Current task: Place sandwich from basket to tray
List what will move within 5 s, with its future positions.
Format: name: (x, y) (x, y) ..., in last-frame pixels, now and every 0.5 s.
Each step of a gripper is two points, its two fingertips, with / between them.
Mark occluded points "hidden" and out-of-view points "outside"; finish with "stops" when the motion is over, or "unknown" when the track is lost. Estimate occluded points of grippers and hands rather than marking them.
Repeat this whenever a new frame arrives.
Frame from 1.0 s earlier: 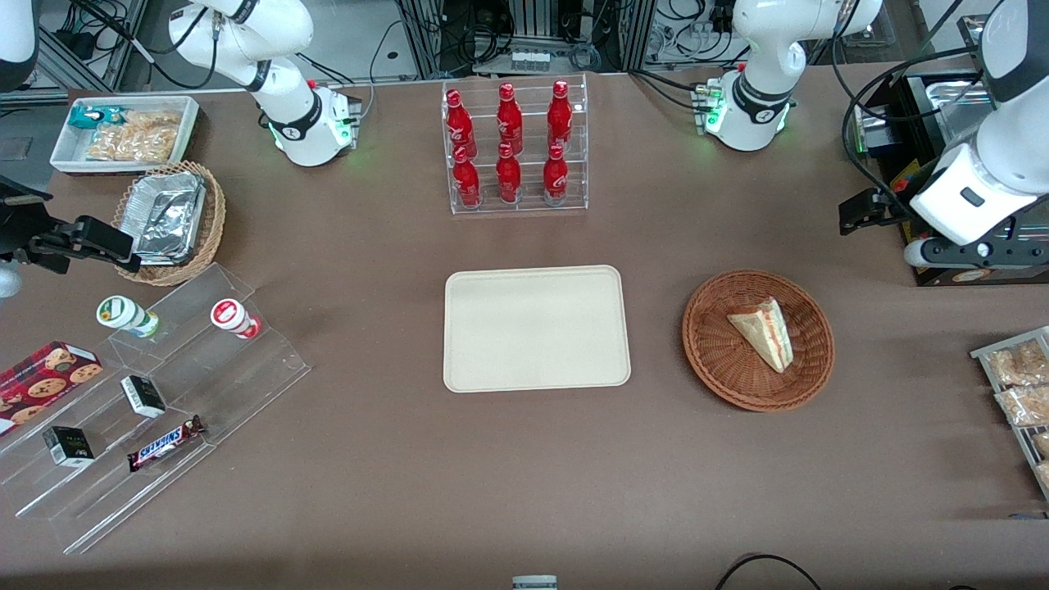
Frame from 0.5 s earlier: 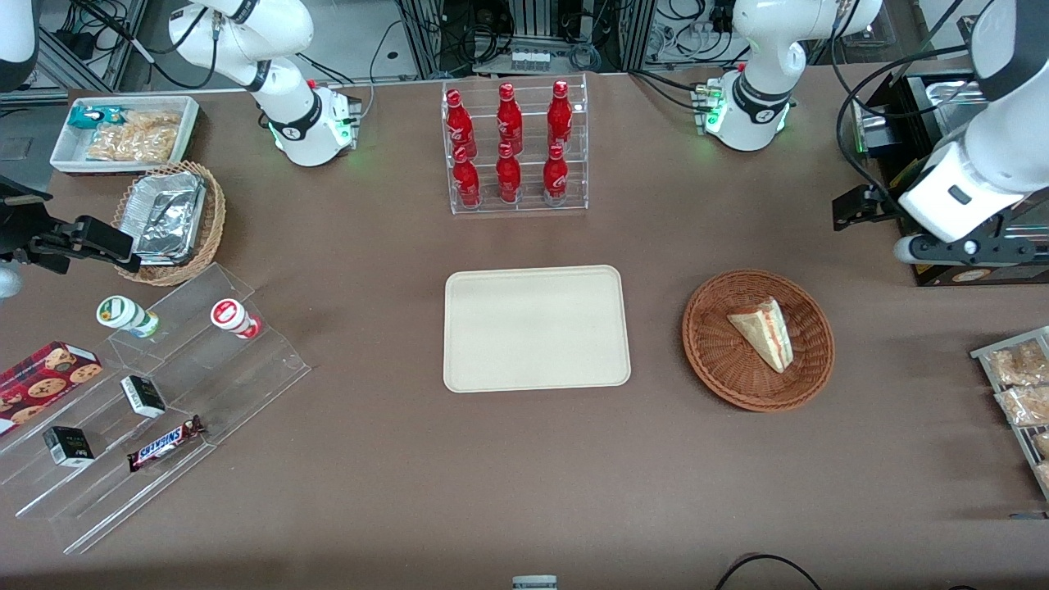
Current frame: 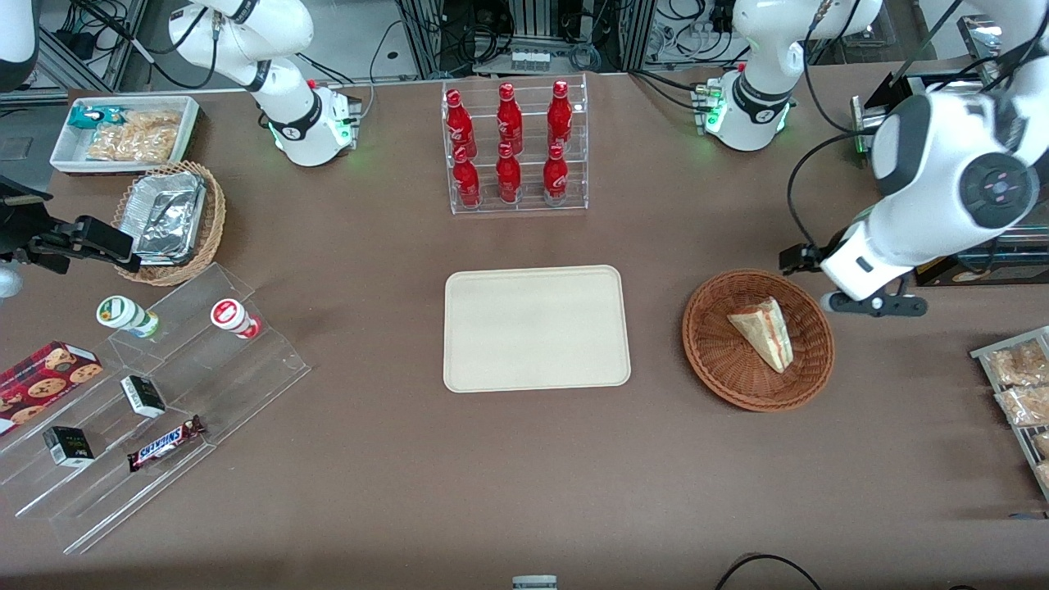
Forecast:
wrapped triangular sandwich: (764, 333) (764, 333) (764, 333) (764, 333) (764, 333) (759, 339) (688, 334) (620, 323) (559, 314) (543, 318) (542, 326)
gripper: (787, 271)/(841, 274) (759, 300)/(804, 292) (753, 322)/(789, 299) (748, 329)/(780, 304) (757, 323)/(767, 316) (760, 316)/(767, 314) (692, 305)/(700, 304) (614, 297)/(621, 296) (554, 289)/(561, 288) (539, 292)/(546, 291) (542, 307)/(548, 306)

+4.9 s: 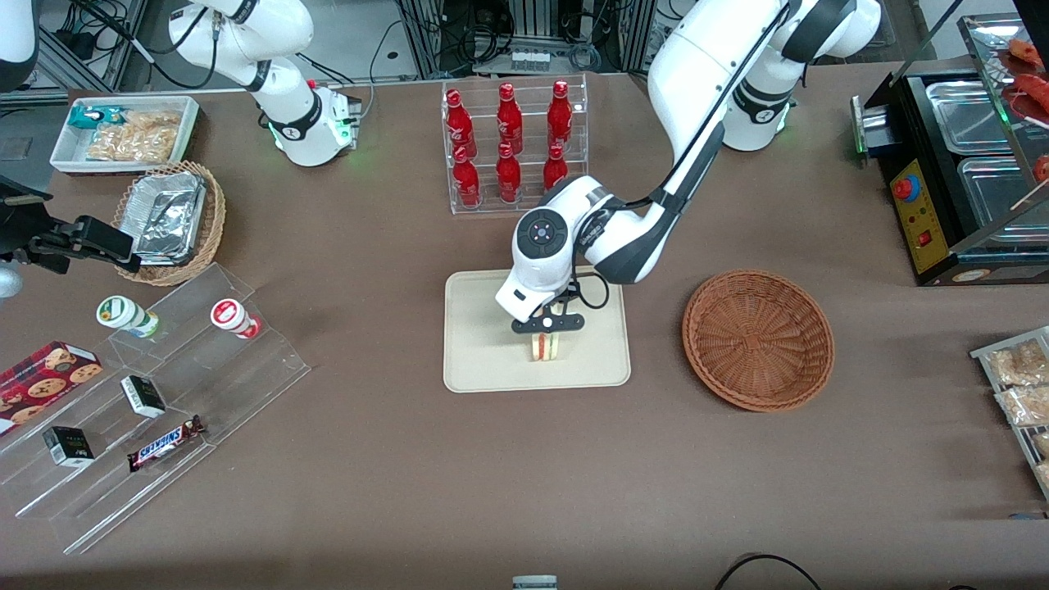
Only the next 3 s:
gripper: (542, 305)/(549, 305) (528, 311)/(553, 309) (530, 307)/(578, 301) (582, 311)/(631, 296) (650, 327)/(700, 308) (739, 303)/(794, 292) (813, 251)/(874, 253)

